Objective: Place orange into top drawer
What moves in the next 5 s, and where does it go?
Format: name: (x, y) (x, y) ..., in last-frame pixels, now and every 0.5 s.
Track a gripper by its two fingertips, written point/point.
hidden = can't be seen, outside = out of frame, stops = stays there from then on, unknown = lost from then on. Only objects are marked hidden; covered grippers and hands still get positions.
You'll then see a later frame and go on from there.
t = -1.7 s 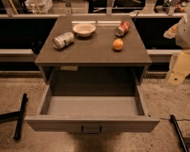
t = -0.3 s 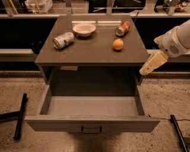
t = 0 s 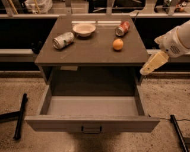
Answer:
robot gripper with cream fingers: (142, 73)/(155, 41) (136, 66)/(149, 37) (131, 62)/(144, 35) (126, 59)/(141, 34) (122, 56)/(137, 34) (119, 54)/(134, 33) (116, 53)/(131, 33) (114, 52)/(128, 34) (112, 52)/(124, 36) (111, 50)/(119, 39) (113, 48)/(117, 39)

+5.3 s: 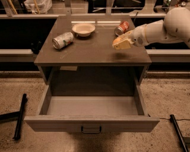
orange: (118, 43) (117, 51) (115, 60) (112, 70) (108, 80) (107, 82) (107, 83) (102, 85) (99, 86) (96, 87) (94, 87)
robot gripper with cream fingers: (114, 47)/(118, 38) (114, 55)/(117, 45) (111, 65)/(114, 54) (108, 75)/(111, 64) (104, 85)/(107, 74) (103, 86)/(107, 76) (102, 87)/(106, 77) (98, 89)/(102, 79) (95, 89)/(99, 80) (92, 89)/(96, 81) (90, 90)/(94, 81)

